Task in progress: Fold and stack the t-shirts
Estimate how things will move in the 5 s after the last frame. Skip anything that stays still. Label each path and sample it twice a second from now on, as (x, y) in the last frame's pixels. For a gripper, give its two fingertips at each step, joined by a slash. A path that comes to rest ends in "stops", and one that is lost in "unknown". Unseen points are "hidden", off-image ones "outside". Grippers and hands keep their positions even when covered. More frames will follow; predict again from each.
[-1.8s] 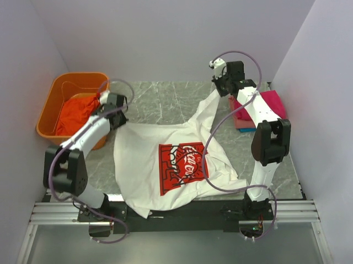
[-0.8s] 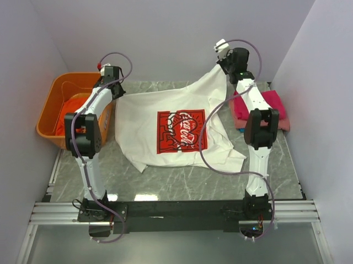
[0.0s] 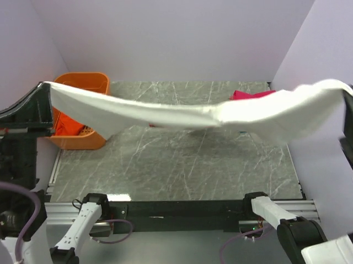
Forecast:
white t-shirt with red Coca-Cola print: (197, 113) (189, 140) (181, 148) (173, 138) (170, 135) (170, 136) (170, 138) (169, 140) (169, 142) stops
robot's left gripper: (46, 83)/(46, 83) (87, 86)/(87, 86) (125, 100)/(125, 100) (126, 84)/(126, 84) (127, 85)/(127, 85) (126, 84)/(126, 84) (124, 84)/(124, 84) (123, 86)/(123, 86) (122, 91)/(122, 91) stops
robot's right gripper: (336, 67)/(336, 67) (272, 38)/(272, 38) (217, 68)/(217, 68) (212, 63)/(212, 63) (211, 71)/(211, 71) (212, 74)/(212, 74) (212, 82)/(212, 82) (211, 89)/(211, 89) (213, 95)/(213, 95) (213, 102)/(213, 102) (214, 104)/(214, 104)

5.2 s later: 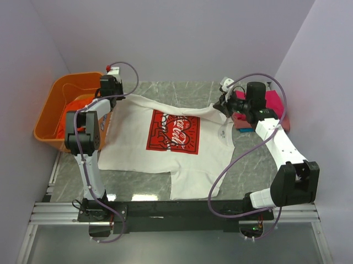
robot's left gripper: (122, 92)/(122, 92) (123, 93)/(123, 93) (123, 92)/(123, 92) (121, 94)/(121, 94) (119, 94)/(119, 94) (119, 96)/(119, 96) (118, 97)/(118, 97) (114, 88)/(123, 90) (110, 78)/(121, 80) (110, 82)/(121, 84) (110, 97)/(121, 98)
robot's right gripper: (213, 105)/(213, 105) (213, 106)/(213, 106) (213, 106)/(213, 106) (213, 108)/(213, 108) (213, 111)/(213, 111) (213, 114)/(213, 114) (213, 115)/(213, 115) (213, 116)/(213, 116) (214, 126)/(214, 126) (210, 143)/(210, 143) (210, 141)/(210, 141)

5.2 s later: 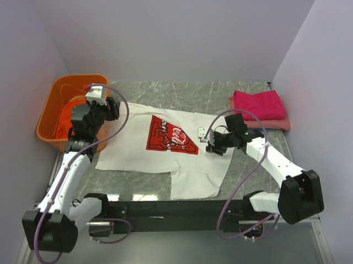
robot's left gripper: (108, 101)/(119, 103) (102, 124)/(116, 125) (104, 125)/(118, 127) stops
robot's right gripper: (207, 151)/(207, 142) (216, 118)/(224, 112) (223, 119)/(232, 118) (223, 121)/(231, 120) (222, 122)/(228, 122) (223, 123)/(227, 123) (227, 120)/(227, 120) (227, 107)/(227, 107) (231, 108)/(231, 108) (229, 105)/(232, 104) (208, 101)/(219, 96)

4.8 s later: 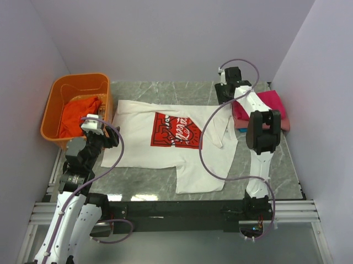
robot's right gripper: (220, 103)/(229, 100) (204, 116)/(212, 110) (207, 124)/(214, 120) (209, 122)/(210, 122) (211, 122)/(211, 122) (208, 132)/(208, 132) (201, 135)/(201, 135) (199, 137)/(199, 137) (181, 143)/(184, 138) (219, 130)/(223, 128) (221, 122)/(226, 120)

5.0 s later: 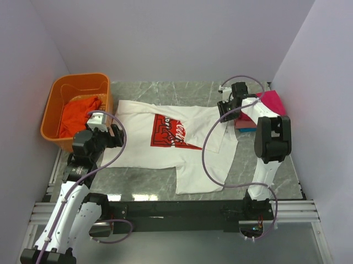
robot's left gripper: (109, 130)/(124, 131) (110, 130)/(125, 131) (127, 115)/(138, 113) (118, 109)/(125, 108) (115, 112)/(122, 112) (116, 113)/(118, 113) (116, 113)/(116, 113) (116, 111)/(120, 110) (117, 111)/(121, 111) (119, 112)/(119, 112) (117, 112)/(117, 112)
robot's right gripper: (221, 122)/(226, 120) (208, 112)/(213, 109) (195, 116)/(199, 113) (199, 121)/(203, 119) (199, 121)/(203, 119) (199, 121)/(203, 119) (200, 122)/(204, 119) (199, 124)/(203, 122) (199, 125)/(203, 122) (199, 126)/(202, 123) (203, 125)/(208, 123)

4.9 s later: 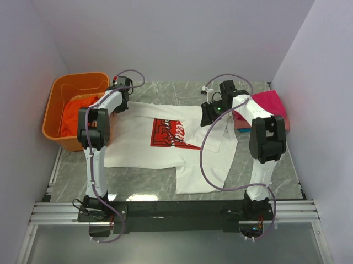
robot's left gripper: (117, 112)/(117, 112) (117, 112)/(117, 112) (117, 112)/(117, 112) (116, 113)/(116, 113) (121, 98)/(126, 97) (121, 92)/(129, 90) (116, 95)/(125, 94) (115, 111)/(124, 110) (116, 124)/(124, 123) stops
robot's right gripper: (201, 126)/(205, 123) (208, 115)/(212, 113) (213, 109)/(214, 108) (219, 107)/(219, 107) (215, 104)/(217, 104) (216, 106)/(217, 105) (215, 111)/(216, 110) (215, 109)/(221, 105) (224, 106)/(231, 102) (225, 106)/(230, 103) (225, 108)/(230, 105)

